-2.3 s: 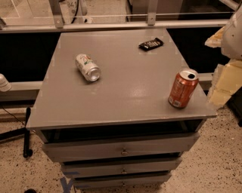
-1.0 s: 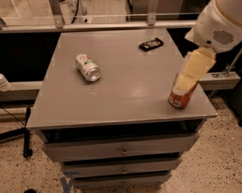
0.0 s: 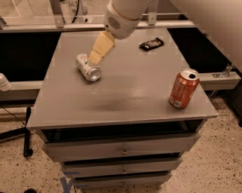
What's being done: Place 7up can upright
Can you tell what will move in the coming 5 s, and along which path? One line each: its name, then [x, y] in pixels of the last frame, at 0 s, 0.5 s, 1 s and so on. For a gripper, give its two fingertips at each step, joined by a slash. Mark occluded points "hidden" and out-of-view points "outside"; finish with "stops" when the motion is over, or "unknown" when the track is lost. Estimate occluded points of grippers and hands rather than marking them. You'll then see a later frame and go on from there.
silver 7up can: [88, 67] [88, 67] [88, 67] [88, 67] [88, 67] [91, 64] [93, 54] [95, 39] [95, 31] [93, 30] [86, 38]
robot gripper with yellow fingers: [91, 65]/[113, 37] [72, 65]/[110, 43] [62, 64]/[104, 46] [57, 70]/[98, 51] [64, 76]/[95, 57] [76, 70]/[97, 56] [81, 57]/[96, 44] [82, 39]/[94, 28] [80, 28]/[91, 20] [78, 26]/[89, 19] [72, 34]/[83, 27]

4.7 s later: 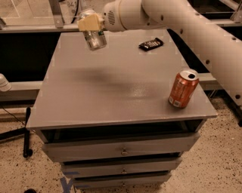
silver 7up can: [93, 30] [83, 42] [74, 49] [75, 47] [78, 43] [78, 45] [75, 51] stops
robot gripper with yellow fingers: [78, 26]/[88, 19] [69, 38]/[80, 31] [60, 46]/[72, 38] [62, 43]/[77, 36] [66, 37]/[83, 32] [65, 39]/[83, 34] [63, 45]/[81, 39] [62, 48]/[83, 41] [61, 52]/[90, 43] [60, 56]/[97, 45] [70, 57]/[102, 52]

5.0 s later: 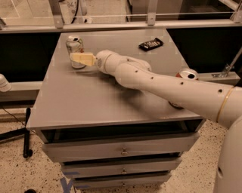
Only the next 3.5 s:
silver 7up can: [76, 52] [82, 49] [82, 49] [82, 48] [84, 47] stops
robot gripper with yellow fingers: [70, 57]/[102, 52] [75, 54]/[104, 50] [75, 54]/[104, 50] [74, 54]/[105, 48] [71, 55]/[106, 44] [66, 56]/[106, 40] [61, 60]/[105, 37] [68, 52]/[112, 26]

